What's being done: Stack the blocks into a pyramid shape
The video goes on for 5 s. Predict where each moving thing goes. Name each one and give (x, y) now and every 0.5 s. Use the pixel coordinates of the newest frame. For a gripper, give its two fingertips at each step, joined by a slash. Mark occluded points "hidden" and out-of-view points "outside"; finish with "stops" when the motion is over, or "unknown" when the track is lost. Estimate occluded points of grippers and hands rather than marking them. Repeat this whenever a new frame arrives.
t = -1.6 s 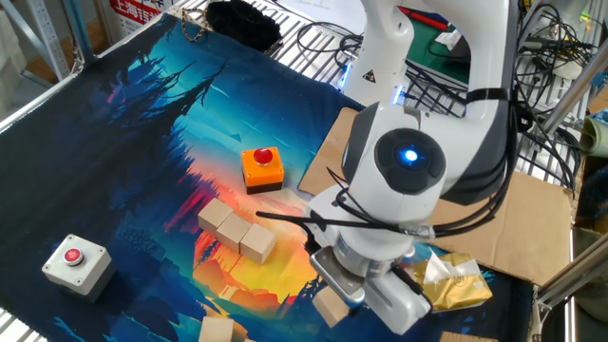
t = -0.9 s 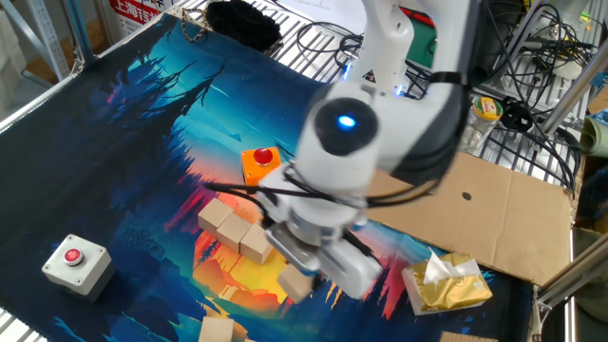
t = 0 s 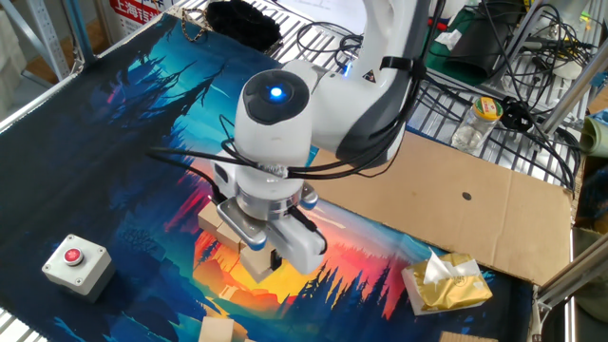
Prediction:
wooden cube block: (258, 261) (249, 249) (242, 238) (229, 231) (221, 226) (223, 222) (228, 213) (233, 204) (223, 210) stops
gripper: (255, 246)/(273, 264) (255, 245)/(271, 264) (242, 228)/(259, 246) (222, 216)/(240, 232) (216, 214)/(235, 227) (218, 214)/(236, 228) (221, 208)/(238, 223) (230, 195)/(247, 208) (217, 197)/(235, 209) (218, 201)/(236, 212) (218, 203)/(236, 214)

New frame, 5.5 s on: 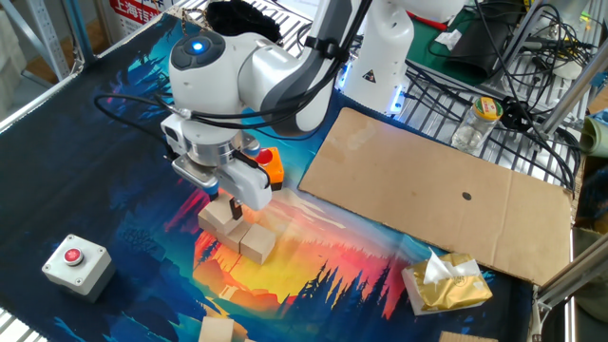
gripper: (218, 203)/(236, 215) (219, 203)/(236, 215) (220, 203)/(237, 215) (220, 203)/(237, 215) (220, 203)/(237, 215) (214, 197)/(245, 221) (218, 193)/(249, 219) (222, 175)/(250, 207) (232, 175)/(252, 211) (246, 180)/(259, 220) (261, 192)/(267, 234)

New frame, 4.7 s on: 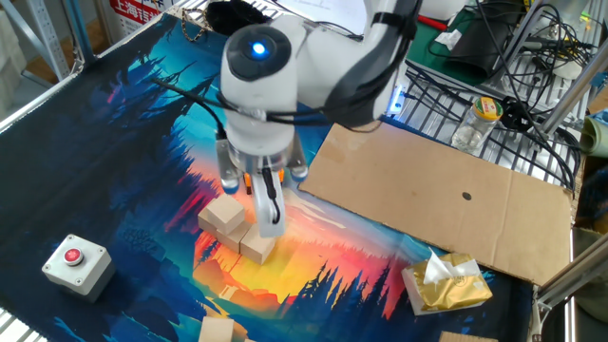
gripper: (258, 189)/(266, 230) (264, 195)/(266, 237) (264, 195)/(266, 237) (265, 197)/(269, 238) (268, 199)/(269, 240) (274, 231)/(272, 275) (274, 259)/(268, 306) (277, 278)/(269, 327) (276, 278)/(271, 327) (278, 279)/(271, 328) (272, 298)/outside

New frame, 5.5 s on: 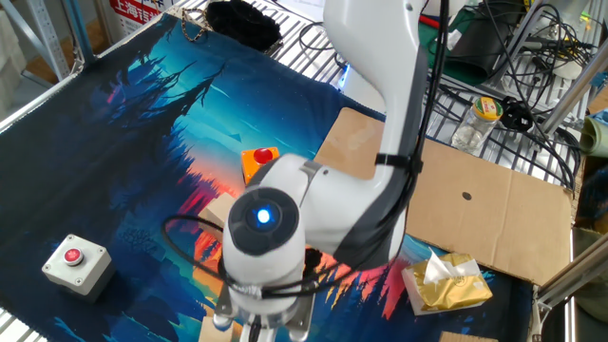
gripper: (273, 313)/outside (270, 322)/outside (268, 327)/outside (262, 336)/outside (261, 338)/outside (260, 338)/outside (260, 337)/outside (260, 337)/outside (260, 337)/outside (259, 340)/outside (262, 335)/outside

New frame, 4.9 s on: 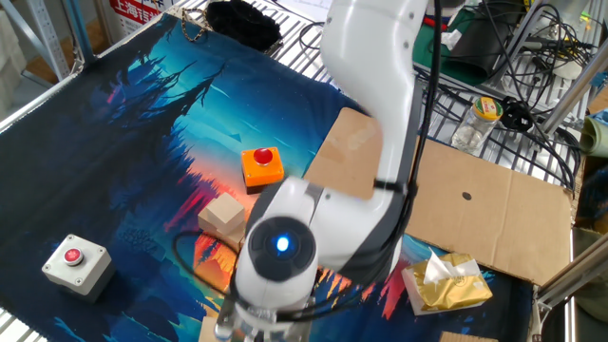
wooden cube block: hidden (263, 306) (259, 298) (255, 283) (253, 282) (251, 280) (251, 272) (251, 261) (252, 249) (250, 235) (247, 229)
gripper: (261, 336)/outside (266, 294)/(259, 319) (262, 281)/(254, 306) (258, 270)/(250, 294) (259, 267)/(247, 289) (258, 265)/(245, 288) (262, 262)/(248, 284) (265, 257)/(252, 278) (260, 239)/(247, 259) (254, 224)/(240, 242) (253, 222)/(239, 240)

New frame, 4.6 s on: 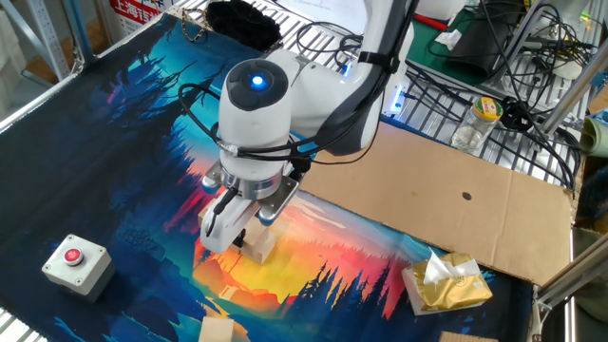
gripper: (255, 223)/(241, 242) (252, 222)/(238, 239) (253, 220)/(239, 237) (252, 217)/(238, 234) (252, 216)/(239, 233) (252, 217)/(239, 233) (254, 215)/(241, 231) (254, 214)/(241, 231) (254, 214)/(241, 231) (260, 207)/(235, 238) (260, 191)/(242, 226)

